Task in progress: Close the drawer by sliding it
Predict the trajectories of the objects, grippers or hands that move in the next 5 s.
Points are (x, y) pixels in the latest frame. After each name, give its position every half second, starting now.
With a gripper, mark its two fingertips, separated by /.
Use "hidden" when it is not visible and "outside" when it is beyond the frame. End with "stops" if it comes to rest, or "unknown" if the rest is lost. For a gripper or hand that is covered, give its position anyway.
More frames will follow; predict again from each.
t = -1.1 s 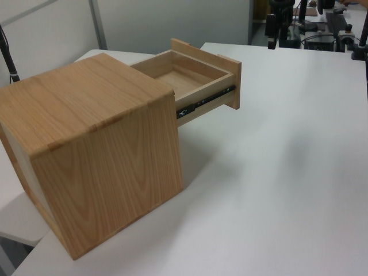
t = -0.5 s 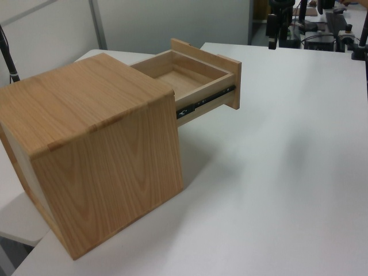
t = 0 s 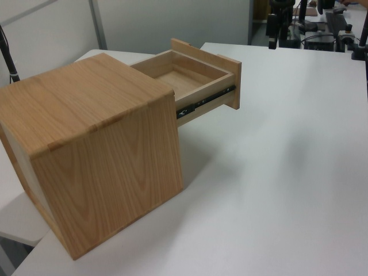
wooden drawer: (182, 82) (182, 82) (182, 82) (182, 82) (182, 82) (182, 82) (182, 82) (178, 84) (159, 92) (134, 103) hidden
gripper: (283, 40)/(273, 49) (280, 44)/(275, 50) (278, 48)/(278, 48) (274, 49)/(274, 49) (263, 52)/(263, 52) (246, 59)/(246, 60) (226, 71)/(226, 71) (221, 77)/(221, 77) (204, 84)/(204, 84) (181, 95)/(181, 95) (166, 100)/(166, 100)

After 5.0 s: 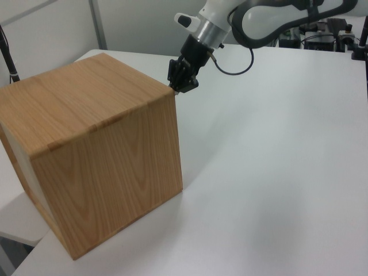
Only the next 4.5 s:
gripper: (167, 100)/(167, 100) (163, 102)/(163, 102) (167, 103)/(167, 103) (191, 98)/(191, 98) (226, 70)/(227, 71) (261, 47)/(261, 47) (276, 31)/(272, 36) (280, 29)/(271, 41) stops

